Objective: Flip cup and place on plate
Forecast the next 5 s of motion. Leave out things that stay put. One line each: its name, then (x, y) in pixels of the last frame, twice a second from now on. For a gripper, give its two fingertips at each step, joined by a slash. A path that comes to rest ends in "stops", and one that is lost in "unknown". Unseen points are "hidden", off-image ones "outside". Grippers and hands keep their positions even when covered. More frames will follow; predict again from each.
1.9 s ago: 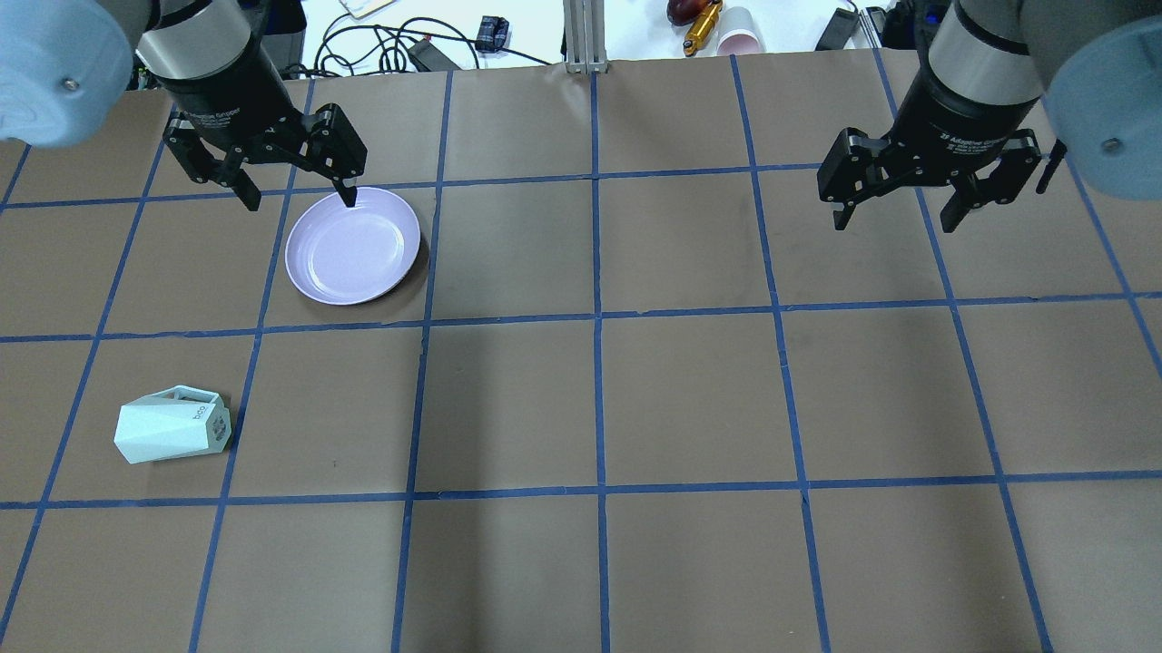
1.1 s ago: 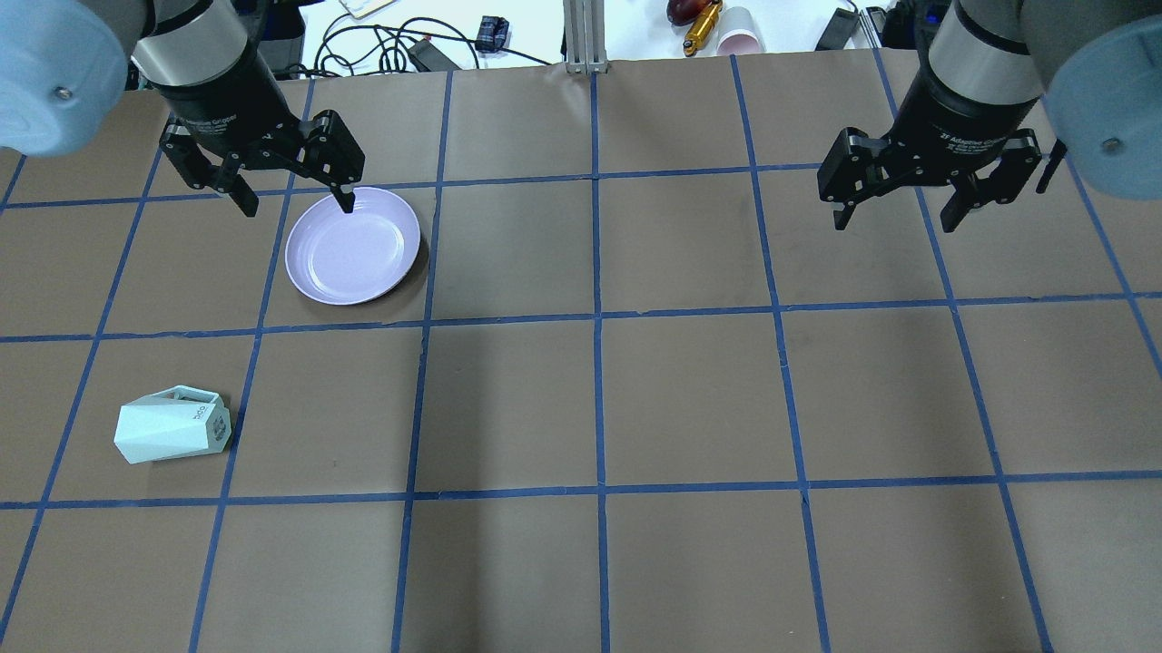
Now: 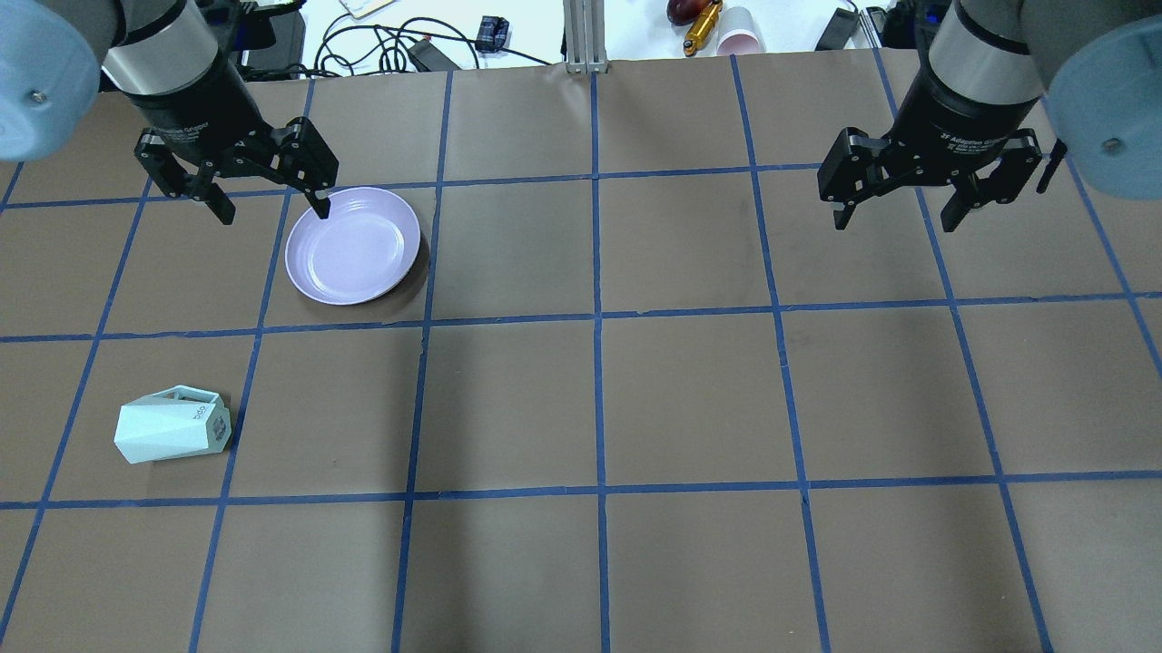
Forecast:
mint green faceted cup: (172, 424) (172, 424) (172, 424) (172, 424) (172, 424) (172, 424) (172, 424) (172, 424) (172, 424) (172, 426) (147, 408)
robot's left gripper: (235, 219)/(322, 213) (156, 223)/(241, 212) (50, 253)/(132, 236) (30, 319)/(93, 295) (29, 367)/(76, 345) (56, 396)/(96, 373) (91, 398)/(122, 374) (136, 419)/(162, 392) (156, 431)/(179, 402) (169, 427)/(182, 411) (150, 393)/(155, 387)

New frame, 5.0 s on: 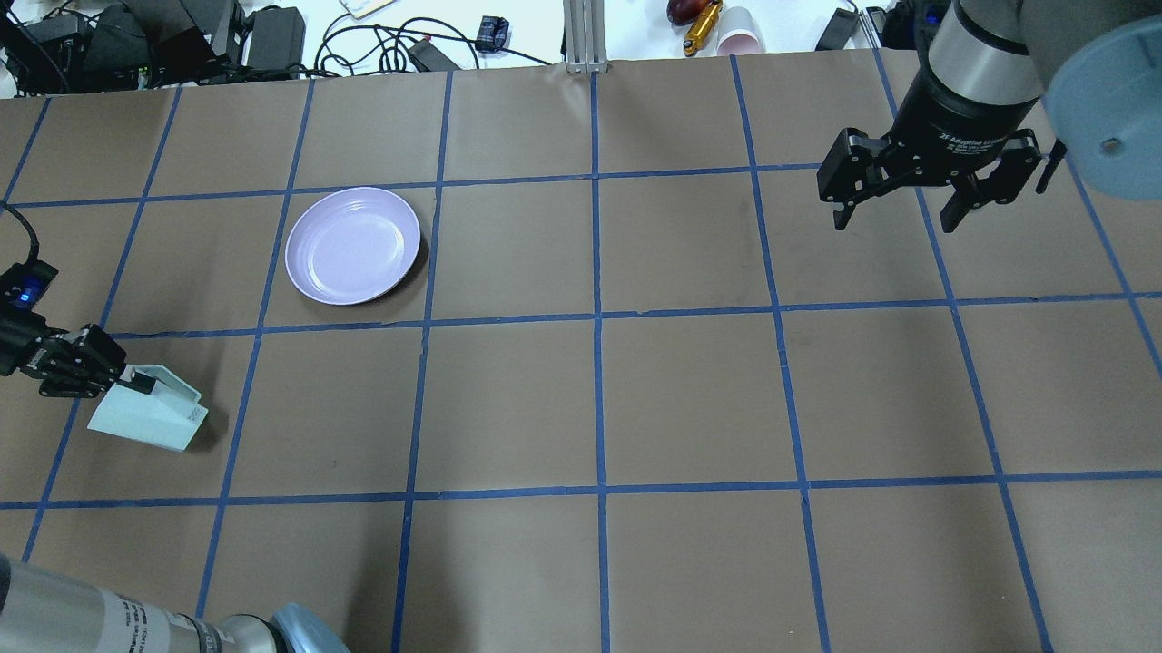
mint green faceted cup: (149, 410) (114, 374) (108, 287) (145, 219) (229, 199) (288, 210) (320, 217) (330, 224) stops
robot's left gripper: (152, 396)/(157, 389) (121, 355)/(126, 350) (101, 263)/(109, 261) (162, 193)/(170, 194) (255, 186)/(263, 187) (316, 205)/(323, 207) (343, 206)/(350, 208) (355, 212)/(361, 214) (353, 221)/(364, 224) (315, 197)/(372, 211) (270, 172)/(339, 183)

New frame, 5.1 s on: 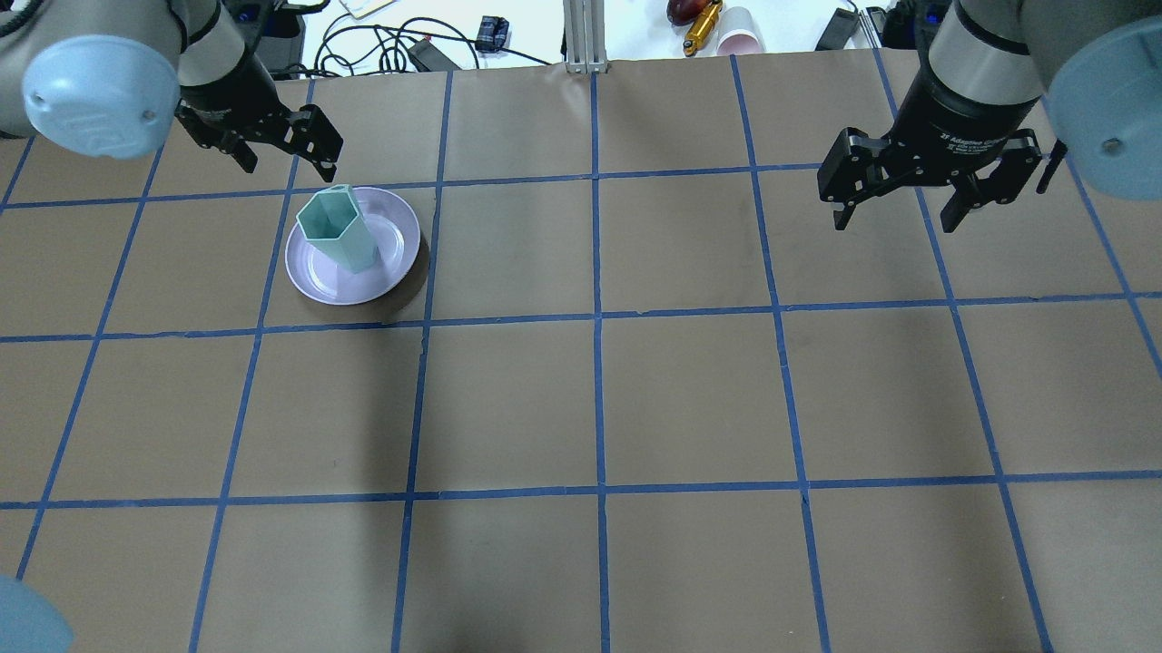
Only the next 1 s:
robot's left gripper: (257, 168)/(329, 176) (229, 163)/(314, 159) (253, 167)/(341, 166)

